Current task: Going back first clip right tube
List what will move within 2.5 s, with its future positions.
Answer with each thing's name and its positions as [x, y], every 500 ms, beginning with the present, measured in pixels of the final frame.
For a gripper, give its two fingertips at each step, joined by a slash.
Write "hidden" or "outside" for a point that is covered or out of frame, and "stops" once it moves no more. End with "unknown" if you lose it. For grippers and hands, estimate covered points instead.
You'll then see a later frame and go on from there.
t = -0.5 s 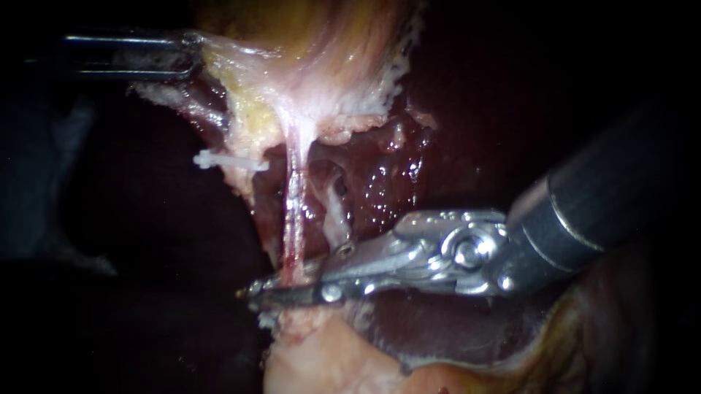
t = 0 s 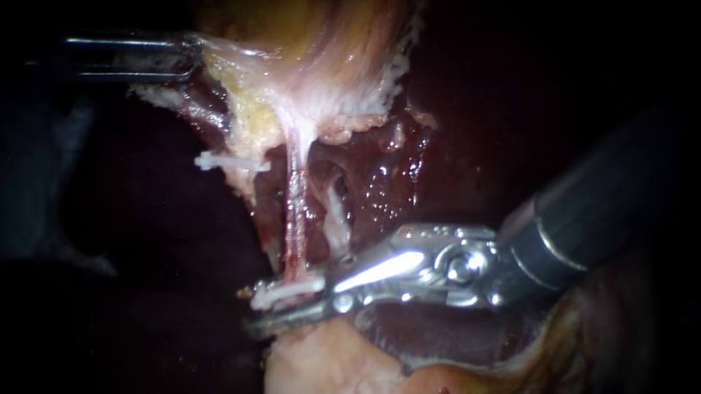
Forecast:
yellow gallbladder: [299, 65] [301, 62] [301, 62] [301, 62] [313, 68] [322, 72]
pink tissue tube: [296, 212] [305, 204] [305, 204] [305, 204] [320, 206] [331, 207]
white surgical clip: [288, 291] [296, 266] [299, 264] [301, 263] [310, 265] [318, 265]
white surgical clip: [232, 162] [237, 160] [235, 160] [235, 160] [259, 173] [280, 184]
left gripper: [203, 44]/[197, 72] [204, 44]/[198, 73] [200, 45]/[195, 74] [200, 45]/[195, 74] [225, 63]/[220, 93] [248, 80]/[243, 108]
right gripper: [257, 285]/[244, 328] [269, 244]/[255, 295] [329, 212]/[319, 276] [388, 199]/[383, 267] [404, 192]/[400, 261] [404, 192]/[401, 260]

